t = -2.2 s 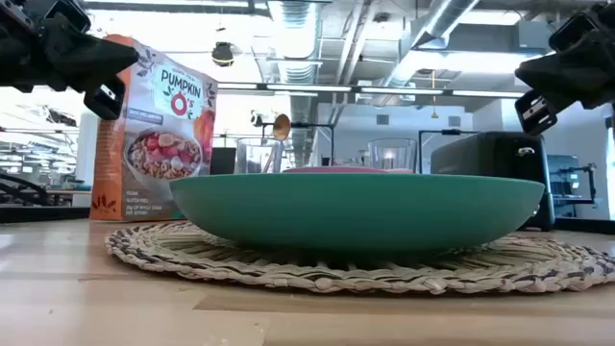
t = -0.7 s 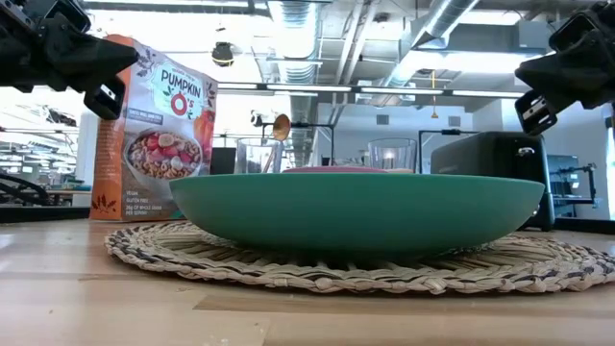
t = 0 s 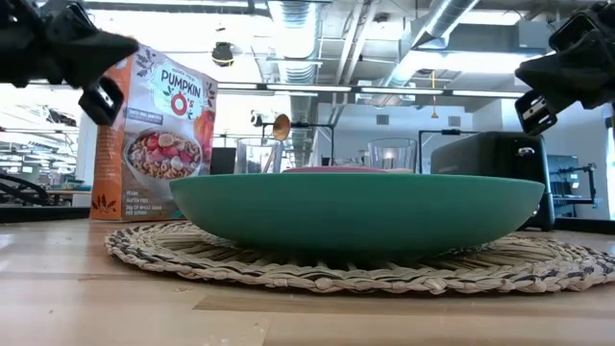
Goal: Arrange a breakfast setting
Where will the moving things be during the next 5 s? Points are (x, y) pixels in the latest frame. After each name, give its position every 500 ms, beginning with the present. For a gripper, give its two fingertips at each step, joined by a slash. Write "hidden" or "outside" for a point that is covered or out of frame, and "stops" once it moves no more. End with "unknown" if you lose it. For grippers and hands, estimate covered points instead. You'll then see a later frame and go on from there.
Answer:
Pumpkin O's cereal box: (154, 130) (154, 130) (154, 130) (154, 130) (154, 130) (154, 130) (152, 130) (149, 130) (139, 130) stops
robot's left gripper: (138, 39)/(137, 38) outside outside outside (166, 7)/outside (153, 47)/(167, 39) (151, 59)/(164, 51) (124, 75)/(134, 65) (109, 95)/(116, 88) (110, 94)/(114, 90) (112, 92)/(112, 92)
robot's right gripper: (513, 78)/(509, 82) (513, 77)/(509, 82) (513, 77)/(509, 82) (511, 41)/(507, 47) outside outside outside outside/(499, 5) (499, 5)/(496, 11) stops

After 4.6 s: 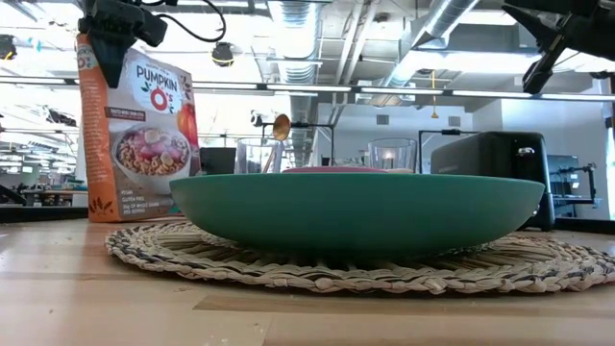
Pumpkin O's cereal box: (139, 130) (142, 129) (120, 109) (99, 89) (85, 82) (74, 79) (65, 77) (64, 78) (61, 79) stops
robot's left gripper: (111, 94)/(114, 91) (112, 91)/(112, 91) (121, 30)/(121, 30) outside outside outside outside outside outside outside outside
robot's right gripper: (498, 8)/(495, 13) (498, 8)/(495, 13) (497, 8)/(495, 14) (494, 15)/(492, 20) (490, 23)/(488, 29) (441, 21)/(441, 23) (362, 12)/(362, 16) (272, 8)/(280, 42) (210, 59)/(227, 88) (181, 83)/(195, 108) (175, 84)/(186, 105)

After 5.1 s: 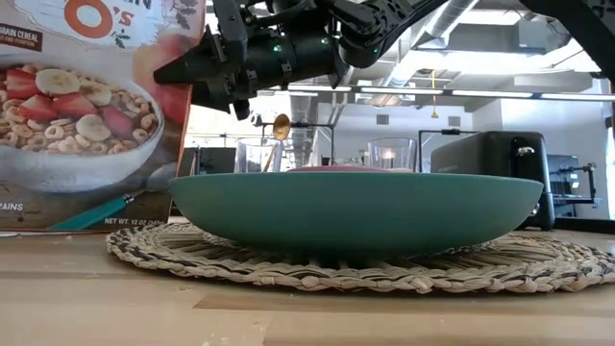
Pumpkin O's cereal box: (57, 78) (85, 50) (113, 22) (161, 0) (192, 0) (258, 0) (343, 0) (394, 0) hidden hidden hidden
robot's right gripper: (176, 86)/(185, 104) (180, 94)/(180, 95) (187, 52)/(187, 52) outside outside outside outside outside outside outside outside

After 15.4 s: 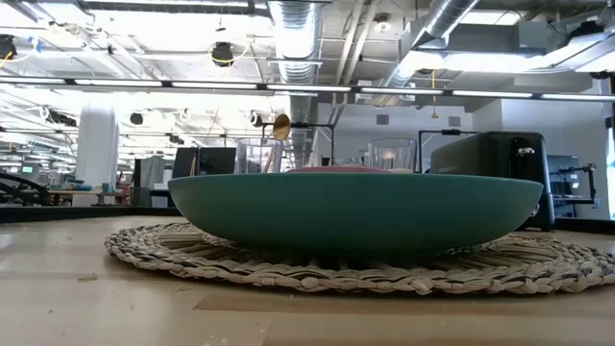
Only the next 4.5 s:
Pumpkin O's cereal box: hidden (480, 0) (483, 0) (485, 9) (480, 40) (469, 70) (459, 60) (455, 56) (450, 57) (446, 58)
robot's right gripper: outside outside outside outside/(552, 18) (561, 5)/(542, 41) (540, 25)/(528, 57) (524, 10)/(517, 43) outside/(514, 32) outside/(508, 26) outside/(501, 29)

